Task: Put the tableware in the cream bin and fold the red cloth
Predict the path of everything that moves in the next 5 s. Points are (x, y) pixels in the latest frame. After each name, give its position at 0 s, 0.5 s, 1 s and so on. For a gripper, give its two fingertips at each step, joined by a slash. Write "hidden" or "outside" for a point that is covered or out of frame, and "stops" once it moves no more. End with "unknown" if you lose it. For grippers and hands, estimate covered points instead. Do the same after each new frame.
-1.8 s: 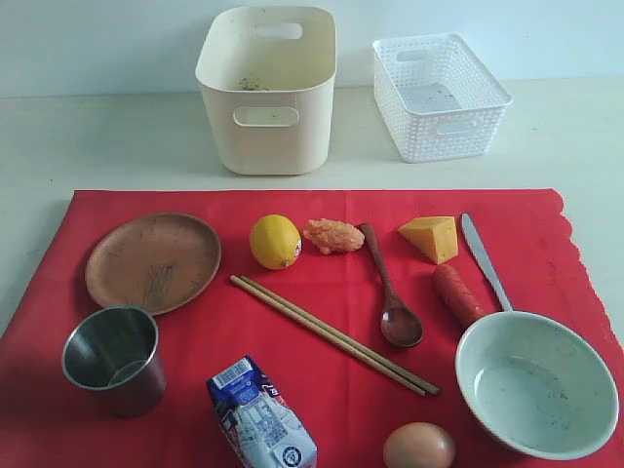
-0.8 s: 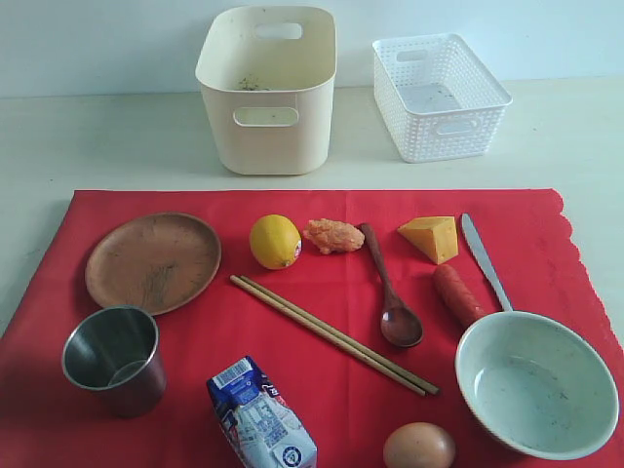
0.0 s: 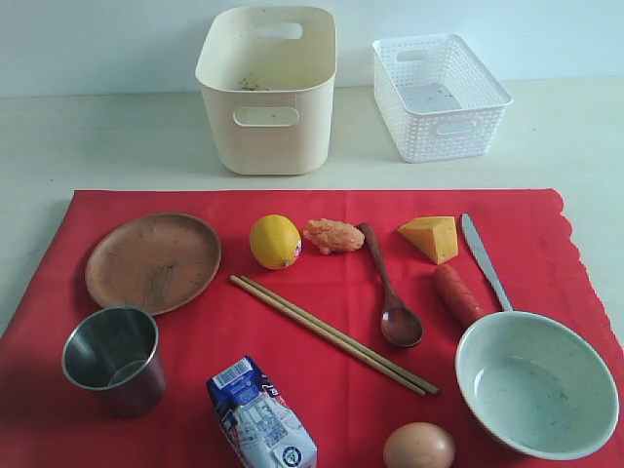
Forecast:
yellow cheese wedge: (431, 238) (431, 238) (431, 238) (431, 238) (431, 238) (431, 238) (431, 238) (429, 238) (432, 204) (447, 109) (439, 57)
robot's right gripper: outside outside outside (586, 205)/(587, 205) (482, 224)/(517, 224) (425, 220)/(476, 215) (415, 240)/(460, 232) (409, 237)/(454, 231) (412, 232)/(438, 226) (433, 110)/(464, 105) (431, 41)/(462, 37)

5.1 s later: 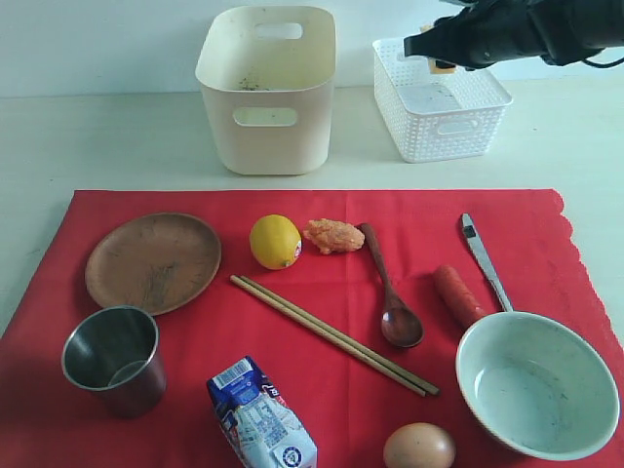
yellow cheese wedge: (438, 52) (439, 82) (442, 108) (443, 119) stops
orange fried chicken piece: (333, 236) (333, 236) (333, 236) (333, 236) (333, 236) (333, 236) (333, 236) (335, 236) (341, 234) (351, 167) (415, 80)
robot's right gripper: (426, 50)/(456, 46) (428, 81)/(457, 78) (413, 88)/(463, 83) (405, 17)/(437, 10) (396, 47)/(406, 45) (320, 133)/(329, 125) (306, 223)/(331, 187) (313, 243)/(338, 202) (321, 251)/(337, 223) (320, 194)/(340, 166) (382, 78)/(413, 57)

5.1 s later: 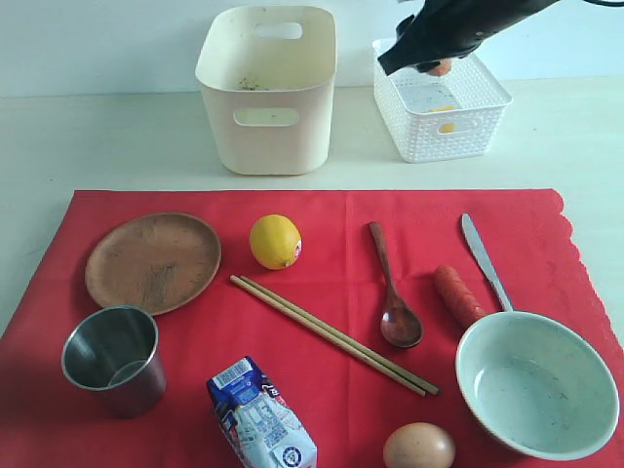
orange fried chicken piece: (431, 62) (437, 69) (425, 101) (421, 111) (421, 111) (421, 111) (421, 111) (421, 111) hidden hidden (421, 111)
yellow lemon with sticker: (275, 242) (275, 242) (275, 242) (275, 242) (275, 242) (275, 242) (275, 242) (276, 242) (278, 242) (289, 217) (329, 146)
robot's right gripper: (395, 58)/(428, 38) (403, 64)/(437, 51) (396, 79)/(437, 65) (392, 74)/(447, 56) (411, 36)/(460, 26) (343, 83)/(347, 82) (282, 161)/(283, 160) (251, 251)/(305, 222) (258, 259)/(300, 236) (263, 260)/(305, 236) (303, 158)/(345, 128)

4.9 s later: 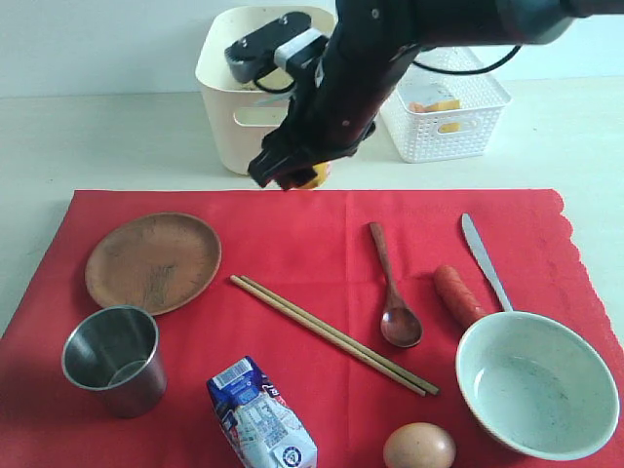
orange fried chicken piece: (421, 111) (421, 111) (421, 111) (416, 105) (409, 103) (409, 103) hidden hidden hidden hidden (409, 103)
yellow lemon with sticker: (305, 165) (423, 72) (448, 82) (437, 116) (443, 118) (437, 119) hidden hidden hidden hidden (437, 119)
blue and white milk carton: (261, 417) (261, 417) (261, 417) (261, 417) (261, 417) (261, 417) (261, 417) (262, 408) (265, 363) (269, 317) (322, 172)
robot's right gripper: (279, 185)/(321, 155) (393, 76)/(440, 59) (424, 81)/(469, 74) (415, 74)/(469, 67) (437, 44)/(493, 38) (469, 43)/(472, 43) (346, 215)/(347, 215) (246, 351)/(290, 315) (226, 452)/(287, 392) (209, 400)/(258, 354) (281, 164)/(327, 143)

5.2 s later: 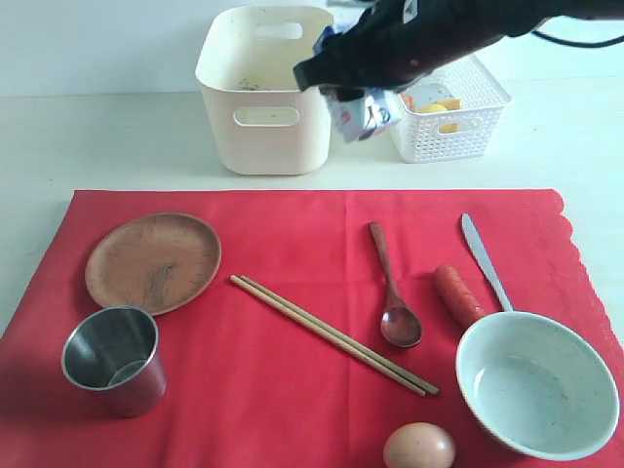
blue and white milk carton: (356, 87) (414, 50) (422, 70) (423, 82) (424, 92) (423, 94) (423, 94) (423, 94) (423, 94) hidden hidden
brown egg: (419, 448) (419, 448) (419, 448) (419, 448) (419, 448) (419, 448) (419, 448) (419, 448) (421, 448) (398, 383) (357, 274)
robot's right gripper: (320, 82)/(368, 67) (387, 35)/(429, 29) (397, 58)/(436, 53) (388, 43)/(446, 37) outside outside (393, 181)/(394, 180) (392, 436)/(428, 375) outside/(437, 402) outside/(425, 419) (328, 410)/(360, 360)

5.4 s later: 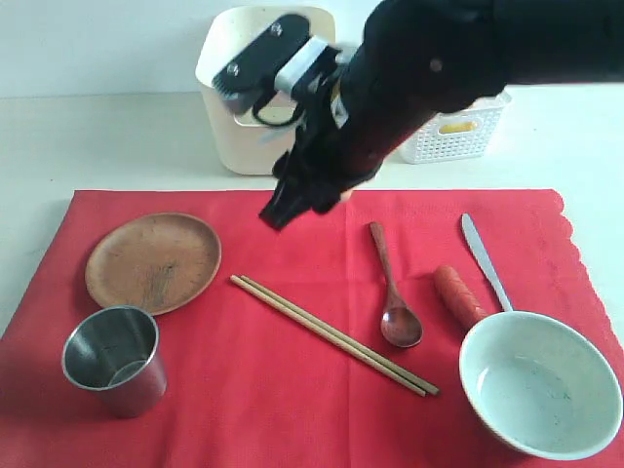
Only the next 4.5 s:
brown egg: (324, 186) (419, 58) (418, 74) (417, 91) (416, 105) (413, 109) (413, 109) hidden (413, 109) (413, 109)
red sausage: (460, 297) (460, 297) (460, 297) (460, 297) (460, 297) (460, 297) (460, 297) (460, 297) (460, 297) (453, 284)
robot's right gripper: (291, 206)/(325, 168) (384, 54)/(424, 32) (415, 75)/(452, 66) (405, 84)/(441, 80) (398, 93)/(450, 87) (426, 56)/(483, 50) (462, 92)/(466, 91) (438, 250)/(460, 245) (428, 303)/(468, 291) (428, 291)/(458, 282)

